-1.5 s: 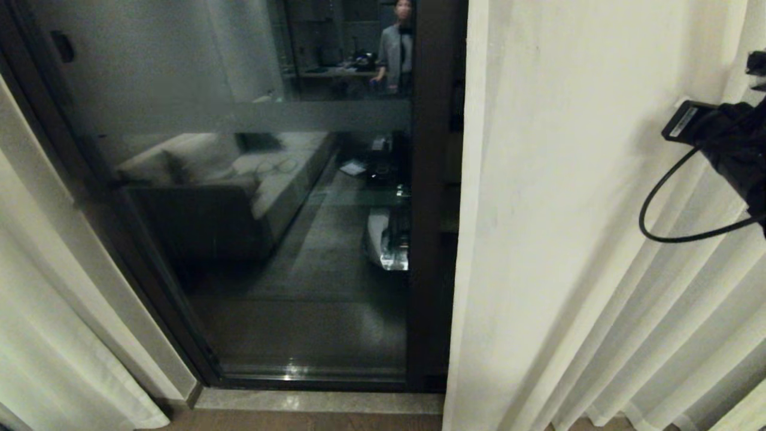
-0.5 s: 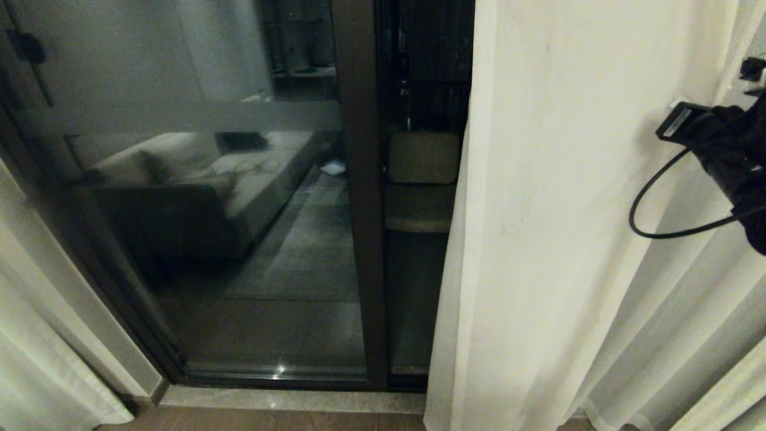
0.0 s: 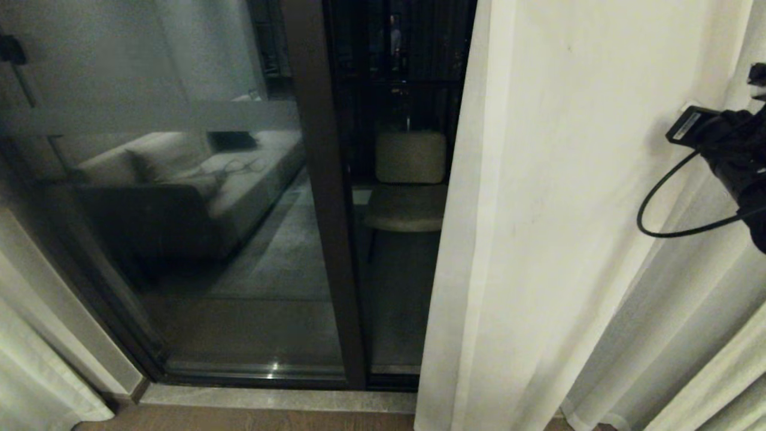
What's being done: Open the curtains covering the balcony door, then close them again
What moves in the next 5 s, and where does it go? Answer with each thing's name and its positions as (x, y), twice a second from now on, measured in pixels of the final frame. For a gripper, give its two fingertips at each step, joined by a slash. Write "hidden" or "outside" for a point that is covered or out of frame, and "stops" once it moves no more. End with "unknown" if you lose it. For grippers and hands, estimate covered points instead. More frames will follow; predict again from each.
white sheer curtain: (594, 213) (582, 209) (571, 204) (567, 202) (562, 201) (578, 203) (589, 202) (590, 201) (604, 207) (627, 219) (653, 231)
robot's right gripper: (696, 100)/(698, 101) (701, 101)/(703, 101) (707, 102)/(709, 102) (709, 102)/(710, 102) (708, 102)/(710, 103) (708, 102)/(709, 102) (710, 101)/(712, 101) (736, 100)/(737, 100) outside outside outside

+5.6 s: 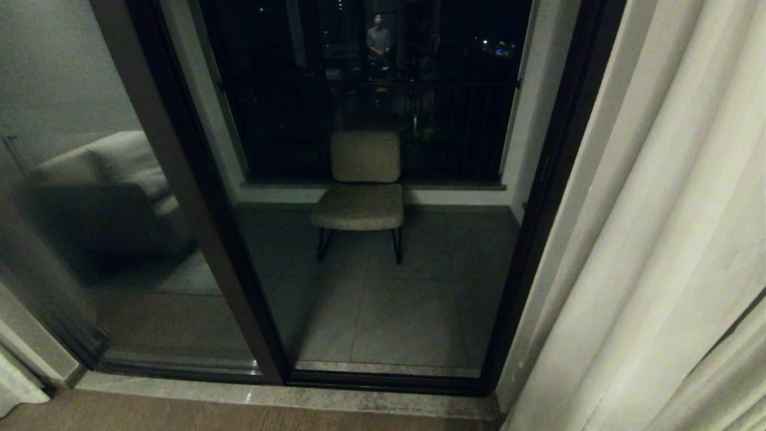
white sheer curtain: (673, 232) (665, 228) (649, 212) (643, 208) (642, 206) (643, 208) (644, 208) stops
robot's right gripper: outside outside outside outside outside outside (761, 176)/(762, 176) (687, 98)/(688, 98) (645, 49)/(646, 49) (661, 63)/(663, 63) (702, 68)/(703, 68)

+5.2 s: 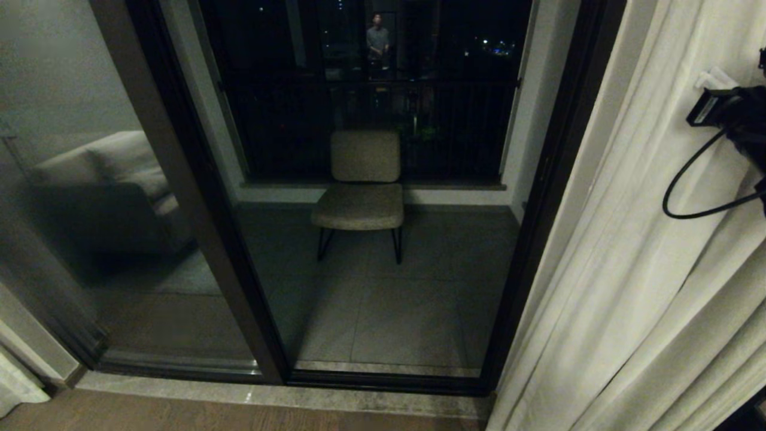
white sheer curtain: (651, 213) (658, 220) (668, 227) (681, 239) (686, 242) (678, 234) (661, 216) stops
robot's right gripper: (711, 71)/(713, 71) (748, 64)/(750, 64) outside outside outside outside outside outside outside outside outside

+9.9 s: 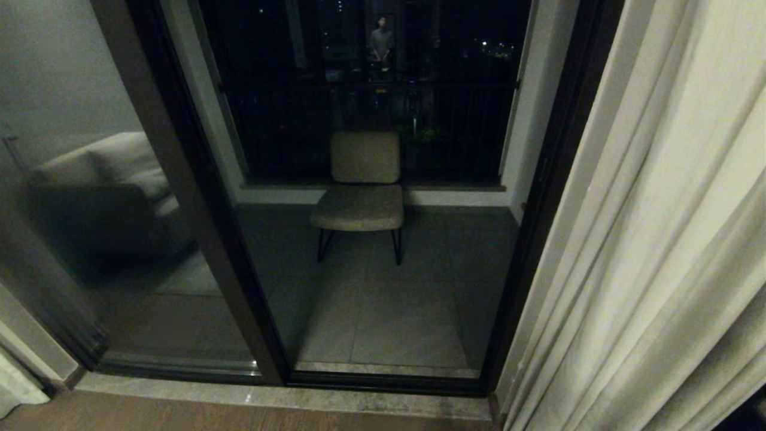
robot's right gripper: outside outside outside outside outside outside (763, 196)/outside (727, 128)/outside (680, 95)/(750, 99) (664, 86)/(734, 92) (650, 71)/(719, 78)

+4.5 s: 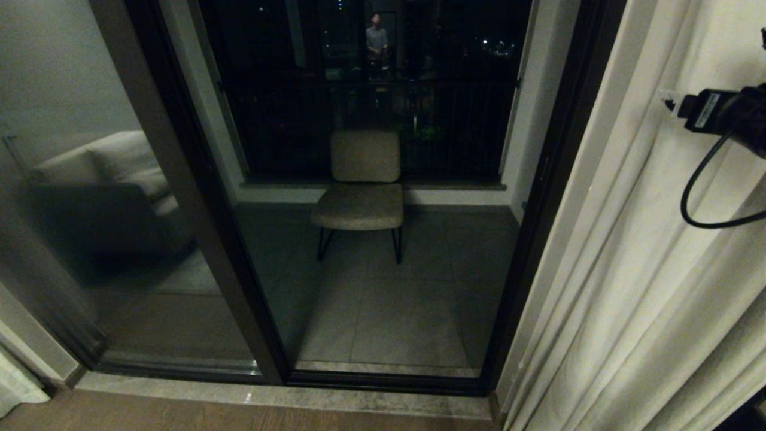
white sheer curtain: (658, 215) (658, 215) (658, 215) (656, 215) (654, 215) (650, 214) (643, 214) stops
robot's right gripper: (665, 87)/(735, 93) (651, 71)/(719, 78) (647, 68)/(716, 76) (658, 63)/(706, 69) (685, 61)/(687, 61) (692, 48)/(694, 48) (687, 30)/(689, 31) (678, 28)/(679, 29) stops

